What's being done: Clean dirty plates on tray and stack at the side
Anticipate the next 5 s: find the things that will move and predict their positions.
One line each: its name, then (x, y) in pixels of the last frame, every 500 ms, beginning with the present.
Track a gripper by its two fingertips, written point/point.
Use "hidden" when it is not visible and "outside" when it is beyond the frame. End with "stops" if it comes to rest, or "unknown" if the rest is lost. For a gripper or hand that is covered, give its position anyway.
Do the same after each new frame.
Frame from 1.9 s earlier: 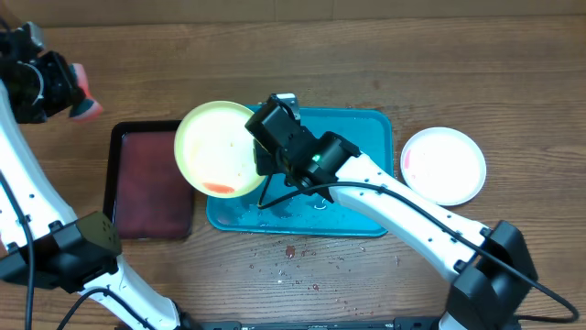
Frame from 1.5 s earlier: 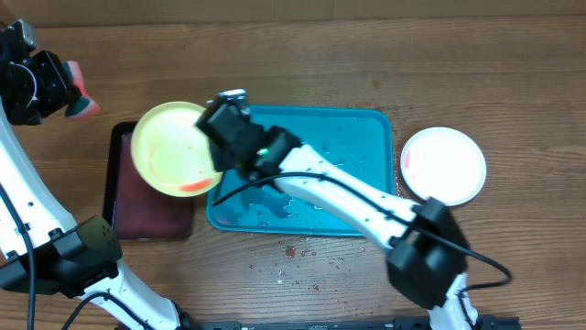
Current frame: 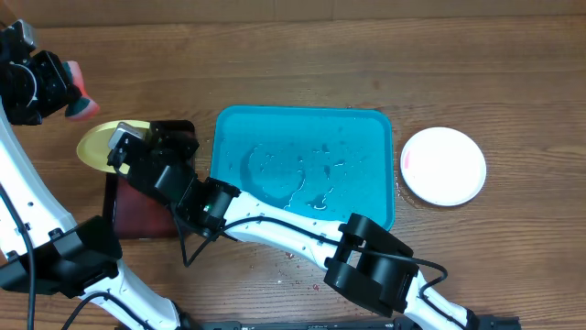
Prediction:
yellow plate: (119, 147) (146, 127) (210, 90) (348, 64) (448, 106) (444, 145) (444, 154) (443, 162) stops
pink and green sponge: (80, 91) (80, 91) (87, 89) (124, 80) (187, 75) (212, 83) (191, 100) (169, 116) (162, 146) (159, 180) (158, 179)
robot's left gripper: (79, 94)/(79, 93) (79, 94)/(79, 94) (79, 94)/(79, 93) (129, 81)/(130, 80) (192, 73)/(193, 73) (254, 94)/(254, 94) (288, 117)/(288, 117) (193, 106)/(193, 106) (155, 170)/(155, 169) (160, 181)/(160, 181) (133, 185)/(174, 170)
robot's right gripper: (166, 126)/(166, 126) (176, 131)/(176, 131) (248, 82)/(248, 82) (416, 72)/(416, 72) (494, 146)/(494, 146) (474, 183)/(474, 183) (474, 196)/(477, 199) (456, 182)/(484, 206) (431, 145)/(476, 167) (390, 153)/(438, 164) (390, 154)/(438, 165)

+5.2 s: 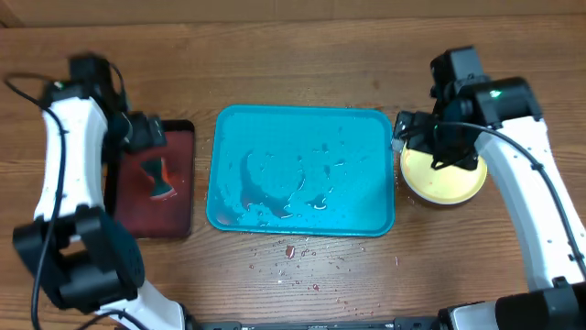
robot's left gripper: (114, 156)/(160, 140) (68, 106)/(126, 86) (72, 106)/(129, 87) (73, 107)/(129, 88) (73, 107)/(129, 88) (73, 107)/(130, 88) (73, 107)/(130, 88) (79, 104)/(139, 87) (65, 148)/(141, 138) (124, 165)/(182, 160) (144, 187)/(197, 186)
robot's right gripper: (393, 145)/(443, 156) (413, 114)/(474, 122) (463, 210)/(535, 196) (458, 159)/(532, 150) (414, 185)/(469, 169) (403, 194)/(452, 182) stops

